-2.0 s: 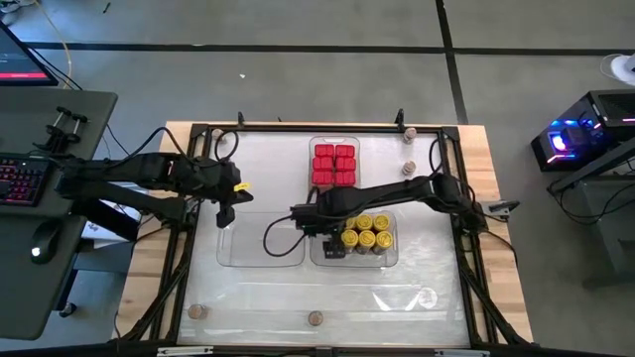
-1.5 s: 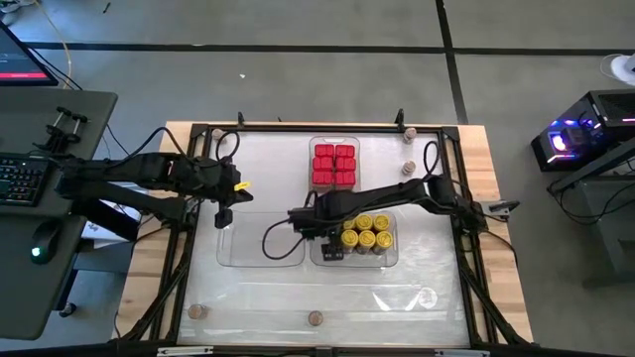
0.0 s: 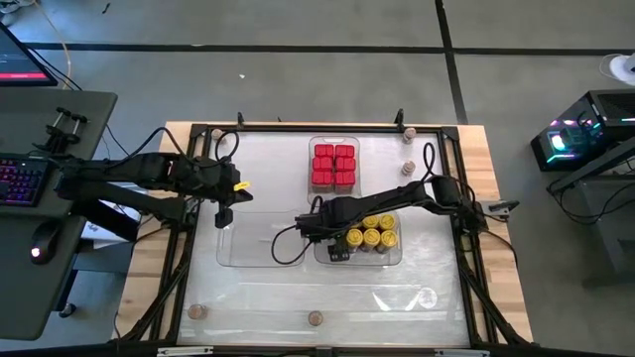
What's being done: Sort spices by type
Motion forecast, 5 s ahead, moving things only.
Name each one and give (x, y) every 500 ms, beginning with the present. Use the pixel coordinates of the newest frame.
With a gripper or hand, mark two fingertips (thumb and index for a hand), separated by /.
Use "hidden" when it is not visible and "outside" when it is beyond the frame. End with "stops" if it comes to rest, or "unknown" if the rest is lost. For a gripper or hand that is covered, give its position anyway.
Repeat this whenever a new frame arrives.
spice jar with beige lid: hidden hidden hidden (307, 206) (281, 188) (266, 176) (264, 178) (263, 178) (269, 198) (274, 218) (281, 232)
robot's left gripper: (253, 198)/(253, 198) (253, 198)/(253, 198) (251, 198)/(251, 198) (261, 180)/(261, 181) (265, 158)/(265, 173) (265, 163)/(265, 179) (274, 168)/(274, 182) (271, 168)/(272, 179) (262, 171)/(263, 184) (281, 219)/(278, 229) (292, 231)/(287, 242)
robot's right gripper: (337, 247)/(335, 227) (335, 244)/(333, 229) (320, 237)/(318, 221) (306, 228)/(307, 211) (276, 192)/(282, 178) (262, 177)/(266, 165) (260, 176)/(263, 164) (259, 173)/(264, 161) (275, 149)/(279, 137) (290, 201)/(288, 182) (300, 231)/(290, 209)

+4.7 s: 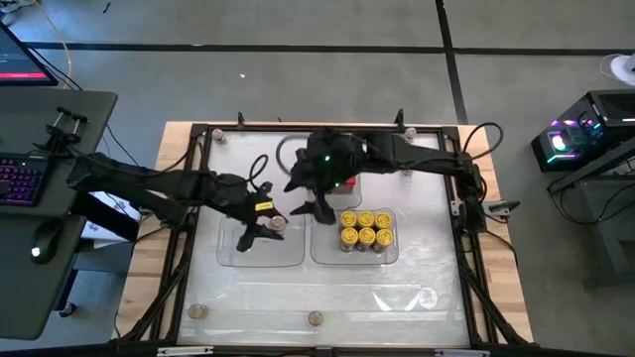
robot's left gripper: (287, 224)/(283, 235) (294, 234)/(288, 245) (293, 237)/(286, 247) (292, 234)/(284, 244) (292, 223)/(285, 233) (293, 230)/(286, 239) (296, 228)/(288, 237) (299, 221)/(291, 231) (299, 221)/(291, 231) (301, 217)/(291, 231) (287, 191)/(279, 206)
robot's right gripper: (292, 214)/(286, 193) (300, 237)/(289, 216) (291, 234)/(284, 211) (295, 239)/(283, 208) (292, 243)/(279, 214) (290, 243)/(275, 216) (295, 236)/(281, 211) (293, 237)/(281, 214) (290, 232)/(282, 215) (291, 231)/(284, 219) (293, 226)/(287, 214)

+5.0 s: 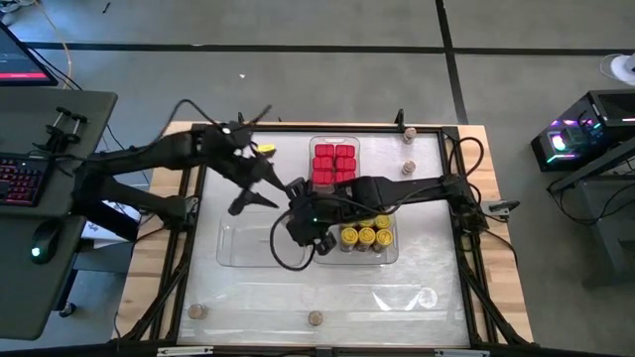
human hand: outside outside outside outside outside outside outside outside (195, 348)/(183, 337) (204, 341)/(191, 333) (214, 342)/(200, 335)
robot's left gripper: (287, 191)/(279, 206) (250, 182)/(247, 194) (241, 167)/(239, 178) (241, 167)/(240, 178) (241, 167)/(240, 179) (240, 162)/(240, 174) (250, 137)/(257, 144) (224, 123)/(229, 125) (227, 117)/(228, 117) (224, 111)/(224, 111) (217, 116)/(217, 116)
robot's right gripper: (293, 226)/(287, 214) (286, 222)/(284, 210) (287, 232)/(286, 221) (293, 238)/(291, 225) (298, 234)/(294, 221) (291, 221)/(288, 206) (307, 182)/(308, 171) (352, 183)/(352, 183) (390, 204)/(390, 204) (390, 213)/(390, 213) (391, 213)/(391, 213)

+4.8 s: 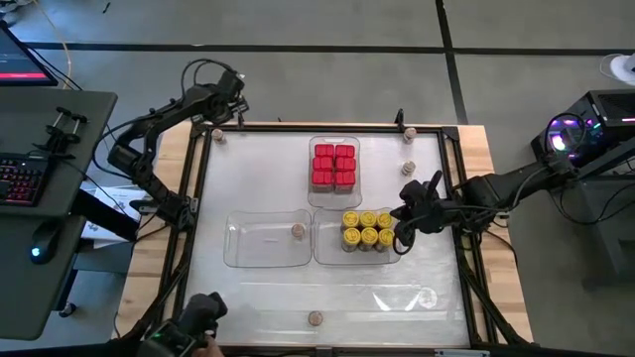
spice jar with beige lid: (218, 137) (218, 137) (218, 137) (219, 137) (224, 137) hidden hidden (271, 192) stops
human hand: (209, 337)/(196, 331) (220, 350)/(205, 341) (230, 350)/(217, 339) (231, 345)/(218, 335) outside outside outside outside outside outside outside
robot's left gripper: (222, 116)/(222, 116) (207, 124)/(207, 124) (212, 126)/(212, 126) (220, 127)/(220, 127) (229, 137)/(229, 137) (259, 164)/(259, 164) (273, 187)/(273, 187) (275, 183)/(275, 183) (271, 183)/(269, 192) (271, 171)/(270, 189) (272, 180)/(271, 196)

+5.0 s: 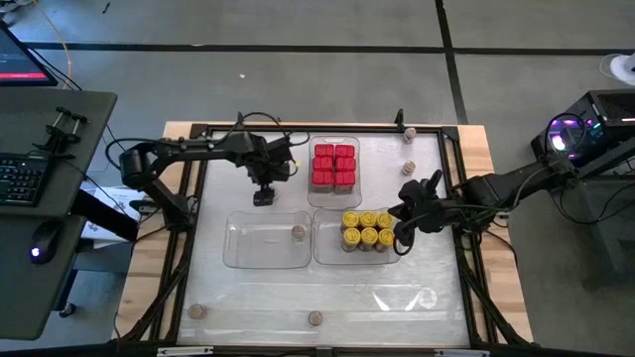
spice jar with beige lid: (272, 194) (272, 195) (272, 196) hidden hidden hidden hidden hidden hidden hidden (285, 231)
robot's left gripper: (272, 180)/(271, 196) (272, 184)/(270, 200) (274, 187)/(272, 203) (275, 186)/(274, 194) (278, 184)/(278, 193) (279, 230)/(276, 239) (282, 230)/(279, 240) (285, 226)/(284, 236) (286, 227)/(284, 239) (285, 224)/(282, 239) (281, 215)/(277, 230)

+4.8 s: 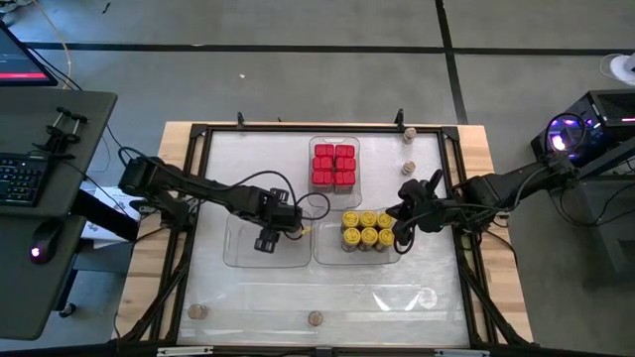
robot's left gripper: (283, 217)/(279, 231) (276, 217)/(271, 232) (246, 205)/(246, 221) (220, 254)/(214, 270) (194, 304)/(179, 318) (206, 292)/(198, 309) (206, 316)/(204, 334) (194, 306)/(190, 324) (199, 305)/(195, 323) (197, 307)/(194, 324) (198, 311)/(196, 322)

